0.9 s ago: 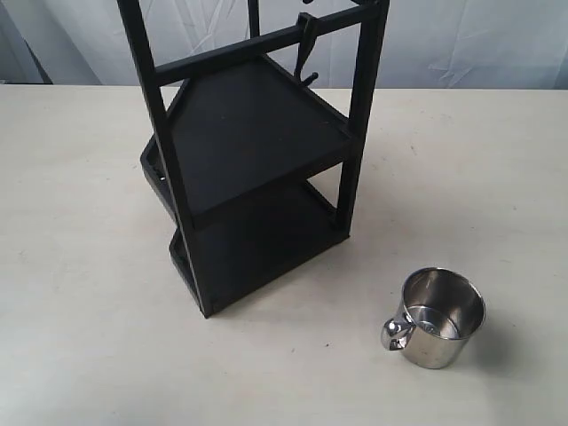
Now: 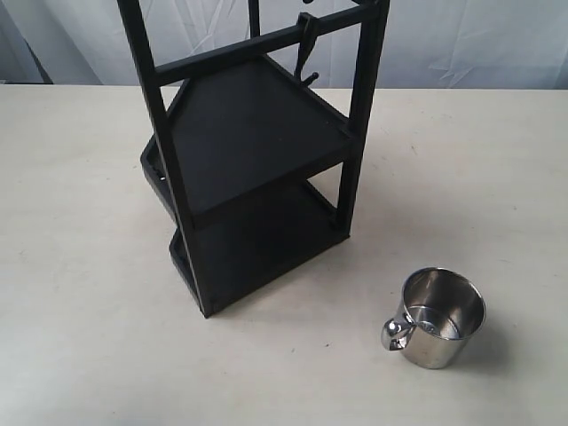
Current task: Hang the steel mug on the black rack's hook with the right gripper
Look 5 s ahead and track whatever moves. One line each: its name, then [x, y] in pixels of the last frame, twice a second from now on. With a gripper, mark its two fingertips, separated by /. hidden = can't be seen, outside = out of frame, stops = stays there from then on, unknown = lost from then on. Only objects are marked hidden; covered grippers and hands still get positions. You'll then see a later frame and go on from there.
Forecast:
steel mug: [438, 318] [438, 318] [438, 318] [440, 317] [402, 214] [367, 104] [335, 115] [330, 102] [327, 113] [327, 127] [324, 140]
robot's right gripper: outside [486, 264]/[506, 263] [456, 290]/[505, 287] [466, 326]/[470, 326] [418, 228]/[421, 229] [380, 123]/[382, 125] [344, 148]/[346, 151] [339, 134]/[341, 138] [336, 161]/[338, 165] [334, 160]/[340, 170] [331, 167]/[358, 202]

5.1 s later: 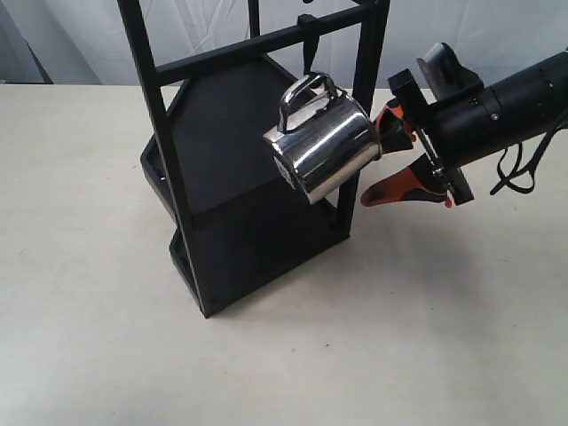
steel mug: [323, 142] [336, 139] [332, 140] [328, 140] stops
robot's right gripper: [339, 163]/[366, 198] [369, 132]/[393, 170] [369, 107]/[389, 148] [463, 67]/[477, 84] outside outside outside outside stops

